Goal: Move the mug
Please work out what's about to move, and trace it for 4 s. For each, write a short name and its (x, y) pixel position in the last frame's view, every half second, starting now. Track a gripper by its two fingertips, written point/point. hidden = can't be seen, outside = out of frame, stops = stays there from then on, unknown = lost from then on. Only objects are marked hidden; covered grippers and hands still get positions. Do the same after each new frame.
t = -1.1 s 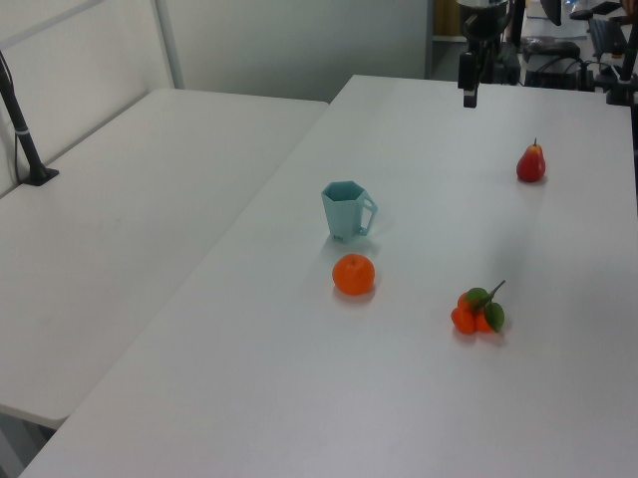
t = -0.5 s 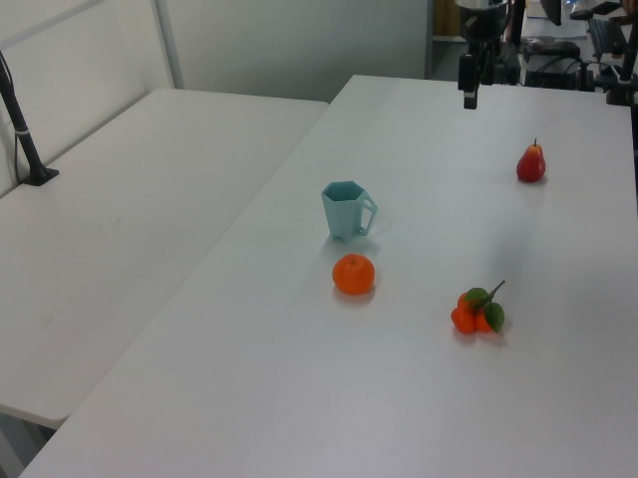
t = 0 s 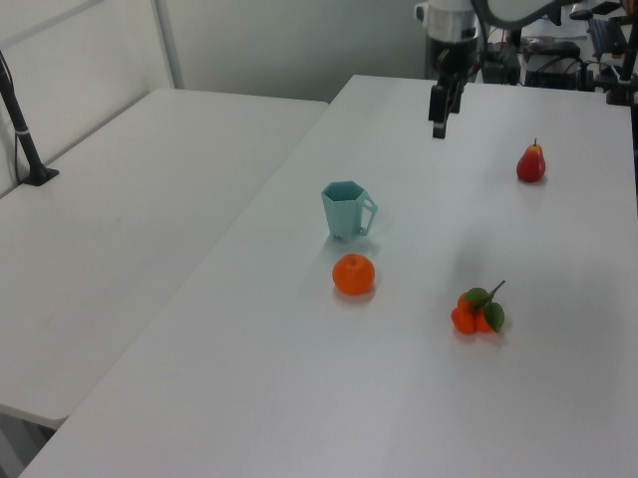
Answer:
light teal hexagonal mug: (347, 210) (347, 210) (347, 210) (346, 211) (347, 199) (384, 176) (448, 190) (458, 194) (458, 194)
gripper: (453, 113)/(439, 136) (405, 159)/(393, 183) (382, 203)/(367, 225) (373, 217)/(365, 227) (371, 212)/(366, 218) (408, 181)/(403, 187) (473, 194)/(468, 200) (489, 198)/(477, 211) (495, 145)/(478, 169)

